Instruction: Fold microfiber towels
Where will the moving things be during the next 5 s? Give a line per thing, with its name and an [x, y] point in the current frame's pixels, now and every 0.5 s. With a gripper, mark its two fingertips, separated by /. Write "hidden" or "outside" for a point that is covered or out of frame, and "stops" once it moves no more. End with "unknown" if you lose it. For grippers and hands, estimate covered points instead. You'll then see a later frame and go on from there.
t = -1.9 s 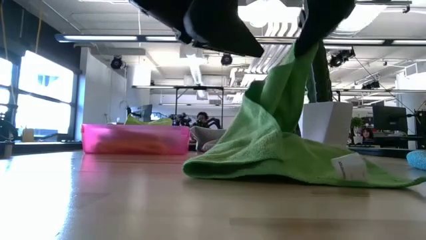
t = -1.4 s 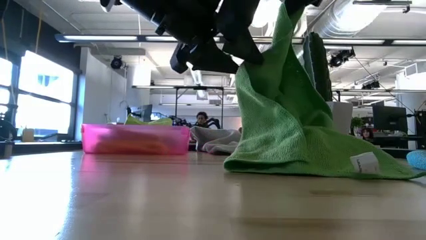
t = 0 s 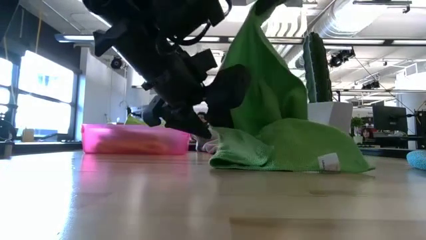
green microfiber towel: [280, 119] [267, 116] [254, 113] [241, 110] [221, 98] [202, 86] [191, 77] [208, 77] [200, 77] [216, 98] [228, 117]
robot's left gripper: [210, 134]/[231, 132] [211, 139]/[233, 135] [213, 138]/[222, 138] [172, 110]/[172, 110] [131, 19]/[131, 19] outside outside outside [138, 0]/[138, 0] [126, 21]/[126, 21] [57, 112]/[57, 112]
robot's right gripper: [255, 15]/[255, 15] [251, 22]/[251, 22] [251, 17]/[251, 17] [270, 32]/[270, 32] outside outside outside outside [293, 19]/[293, 19] [333, 36]/[333, 36] outside

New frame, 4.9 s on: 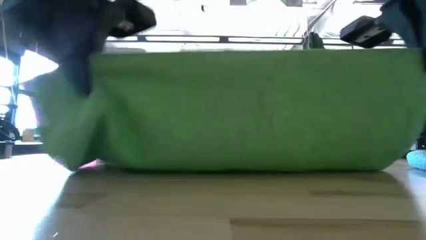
green microfiber towel: [230, 115] [221, 128] [211, 141] [207, 146] [204, 149] [200, 151] [199, 152] [198, 154] [197, 157] [196, 160] [184, 161]
robot's left gripper: [89, 92]/[89, 92] [8, 82]/[8, 82] [87, 102]/[87, 102] [104, 123]/[104, 123] [104, 131]/[104, 131] [114, 124]/[114, 124] [118, 125]/[118, 125] [114, 126]/[113, 127] [105, 117]/[97, 124] [116, 120]/[104, 125] [100, 144]/[86, 149]
robot's right gripper: outside outside [373, 114]/[373, 114] [353, 140]/[352, 140] [327, 139]/[327, 139] [312, 139]/[312, 139] [306, 139]/[306, 139] [306, 139]/[302, 138] [307, 138]/[300, 136] [316, 142]/[310, 141] [317, 146]/[311, 145]

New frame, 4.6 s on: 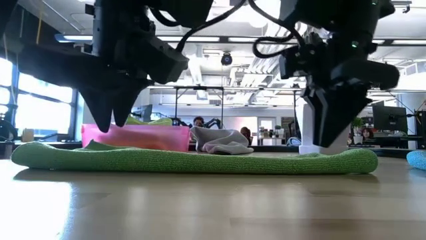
green microfiber towel: [196, 161] [178, 161] [164, 162] [163, 163] [164, 164] [166, 166] [166, 167] [166, 167] [166, 167] [169, 167] [171, 167]
robot's left gripper: [117, 121]/[104, 126] [86, 150]/[72, 157] [48, 149]/[26, 155] [60, 137]/[43, 143] [32, 165]/[17, 169] [37, 167]/[20, 168] [46, 173]/[31, 174] [50, 172]/[35, 172] [50, 172]/[35, 172] [47, 173]/[31, 173] [46, 173]/[30, 173]
robot's right gripper: [322, 147]/[316, 146] [312, 145]/[307, 144] [293, 138]/[290, 138] [320, 149]/[321, 149] [313, 145]/[316, 147] [318, 153]/[326, 160] [326, 149]/[339, 157] [316, 161]/[330, 172] [315, 163]/[321, 168] [330, 161]/[340, 169] [334, 160]/[350, 169]

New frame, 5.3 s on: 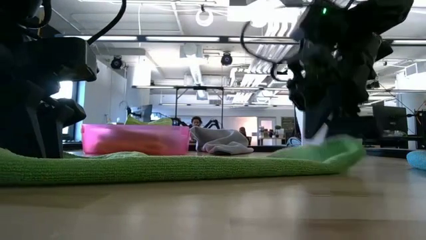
green microfiber towel: [170, 166] [200, 167] [231, 167] [272, 157] [278, 145] [271, 139] [261, 139] [251, 141] [242, 155] [236, 163] [236, 163]
robot's left gripper: [46, 173]/[31, 173] [46, 173]/[31, 173] [47, 147]/[25, 140] [53, 135]/[32, 125] [58, 134]/[38, 125] [72, 132]/[54, 125] [86, 129]/[69, 124] [86, 129]/[69, 124] [85, 129]/[69, 124] [92, 126]/[83, 119] [69, 140]/[75, 125]
robot's right gripper: [308, 142]/[325, 158] [317, 166]/[320, 169] [334, 170]/[334, 170] [348, 127]/[348, 127] [318, 99]/[318, 99] [269, 87]/[269, 87] [244, 94]/[244, 94] [227, 92]/[232, 94] [249, 94]/[260, 100] [313, 131]/[308, 128] [295, 133]/[283, 131]

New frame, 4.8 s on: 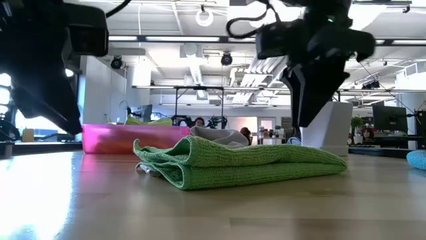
green microfiber towel: [236, 163] [236, 163] [230, 161] [223, 159] [216, 157] [214, 156] [213, 155] [213, 155] [214, 153] [214, 152] [214, 142]
robot's left gripper: [76, 129]/[74, 117] [99, 151]/[118, 122] [128, 150]/[151, 115] [125, 160]/[149, 132] [138, 165]/[161, 148] [117, 170]/[139, 157] [130, 145]/[149, 135] [145, 164]/[166, 149] [156, 166]/[174, 154] [177, 162]/[177, 162] [204, 134]/[205, 134]
robot's right gripper: [301, 127]/[295, 127] [268, 129]/[256, 125] [263, 153]/[247, 150] [234, 162]/[232, 165] [237, 165]/[235, 166] [240, 167]/[237, 168] [241, 168]/[238, 169] [239, 167]/[236, 168] [239, 166]/[235, 167] [236, 165]/[233, 166] [256, 112]/[253, 114]

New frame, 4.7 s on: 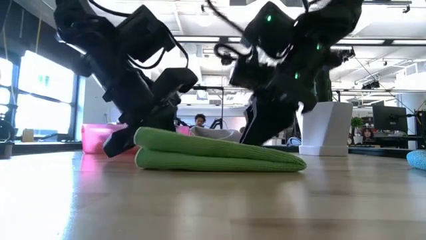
green microfiber towel: [214, 151] [213, 135] [195, 125] [166, 119] [151, 119] [145, 125] [140, 130] stops
blue microfiber towel: [421, 159] [421, 159] [421, 159] [421, 159] [421, 159] [421, 159] [421, 159] [421, 159] [421, 159] [417, 160] [385, 162]
robot's left gripper: [179, 160]/[179, 159] [216, 115]/[216, 115] [176, 115]/[176, 115] [161, 108]/[161, 108] [132, 105]/[132, 105] [118, 113]/[121, 115] [123, 95]/[129, 100] [159, 101]/[164, 100] [181, 71]/[182, 62] outside outside
robot's right gripper: [240, 154]/[237, 155] [259, 98]/[258, 101] [268, 104]/[266, 106] [268, 104]/[266, 106] [268, 104]/[266, 106] [268, 103]/[266, 106] [275, 108]/[273, 110] [367, 133]/[364, 133] outside outside [401, 176]/[388, 176]

